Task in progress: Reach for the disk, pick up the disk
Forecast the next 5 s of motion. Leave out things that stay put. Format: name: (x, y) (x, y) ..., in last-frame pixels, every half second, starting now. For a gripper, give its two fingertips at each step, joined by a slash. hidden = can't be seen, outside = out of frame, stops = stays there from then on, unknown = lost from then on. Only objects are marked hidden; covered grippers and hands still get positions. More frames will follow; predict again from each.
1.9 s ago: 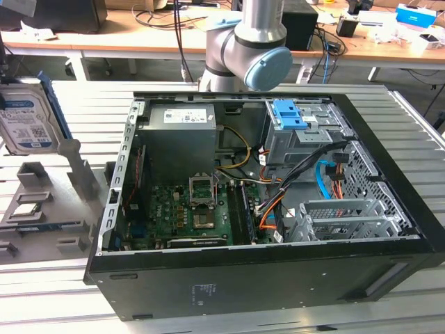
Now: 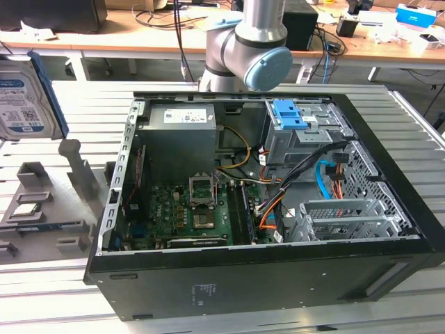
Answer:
hard disk in blue caddy: (20, 97) (17, 90) (14, 84) (12, 78) (9, 72) (6, 66) (4, 61) (1, 54) (0, 48) (0, 42) (0, 36)

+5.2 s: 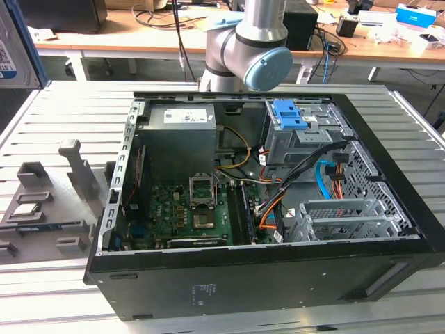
hard disk in blue caddy: (0, 34) (0, 27) (0, 20) (0, 14) (0, 15) (0, 17) (2, 20) (10, 21) (18, 22) (26, 23) (33, 24)

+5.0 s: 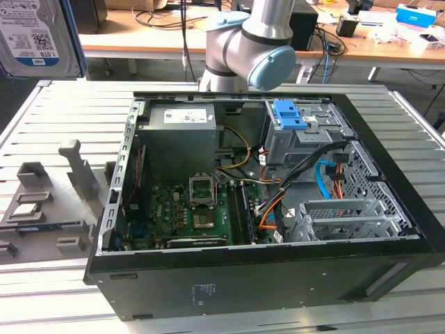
hard disk in blue caddy: (33, 24) (42, 24) (51, 25) (61, 25) (72, 25) (84, 25) (95, 26) (109, 26) (122, 26) (133, 26) (145, 26)
black two-finger gripper: outside outside outside outside outside outside (67, 2)/(70, 0) (83, 3)/(86, 0) (98, 3)/(101, 0) (110, 4)/(113, 0) (123, 5)/(125, 0)

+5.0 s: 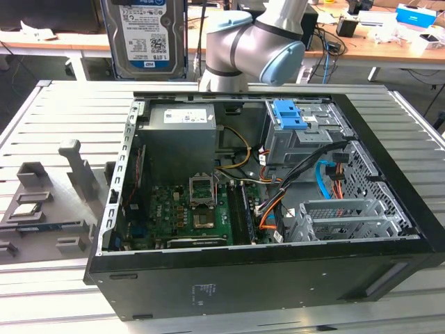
hard disk in blue caddy: (145, 26) (159, 26) (170, 26) (182, 26) (195, 27) (206, 27) (216, 27) (227, 27) (238, 28) (247, 28) (249, 28)
black two-finger gripper: (123, 5)/(125, 0) (138, 5)/(140, 0) (149, 5)/(151, 1) (163, 6)/(164, 1) (176, 6)/(177, 1) (188, 7)/(188, 1) (199, 7)/(199, 2) (210, 8)/(210, 2) (221, 8)/(221, 3) (232, 9)/(231, 3) (234, 9)/(233, 3)

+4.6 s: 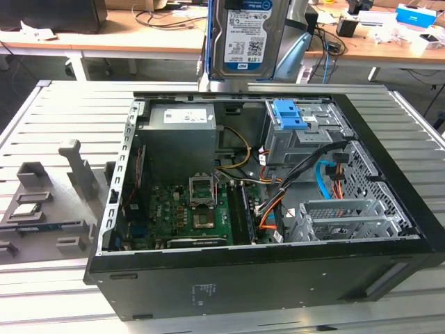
hard disk in blue caddy: (249, 29) (248, 28) (247, 32) (246, 41) (248, 47) (249, 52) (252, 59) (254, 66) (257, 72) (260, 79) (262, 85)
black two-finger gripper: (234, 9)/(233, 3) (234, 9)/(233, 3) (233, 15)/(232, 9) (232, 25)/(232, 19) (233, 31)/(232, 24) (234, 37)/(233, 30) (235, 44)/(234, 37) (237, 52)/(236, 44) (239, 59)/(237, 51) (241, 66)/(239, 57) (242, 72)/(241, 63)

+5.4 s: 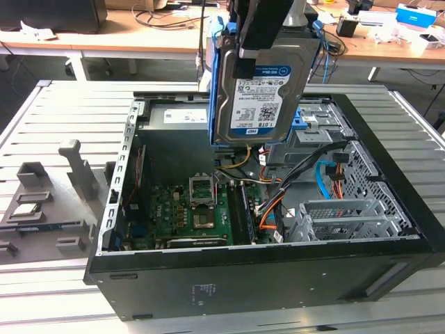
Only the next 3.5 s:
hard disk in blue caddy: (264, 90) (277, 104) (289, 118) (301, 131) (317, 142) (338, 149) (356, 154) (373, 157)
black two-finger gripper: (243, 77)/(242, 68) (256, 93)/(255, 83) (270, 109)/(267, 98) (283, 125)/(280, 113) (301, 137)/(297, 125) (325, 144)/(320, 132) (347, 150)/(341, 138) (367, 153)/(360, 141)

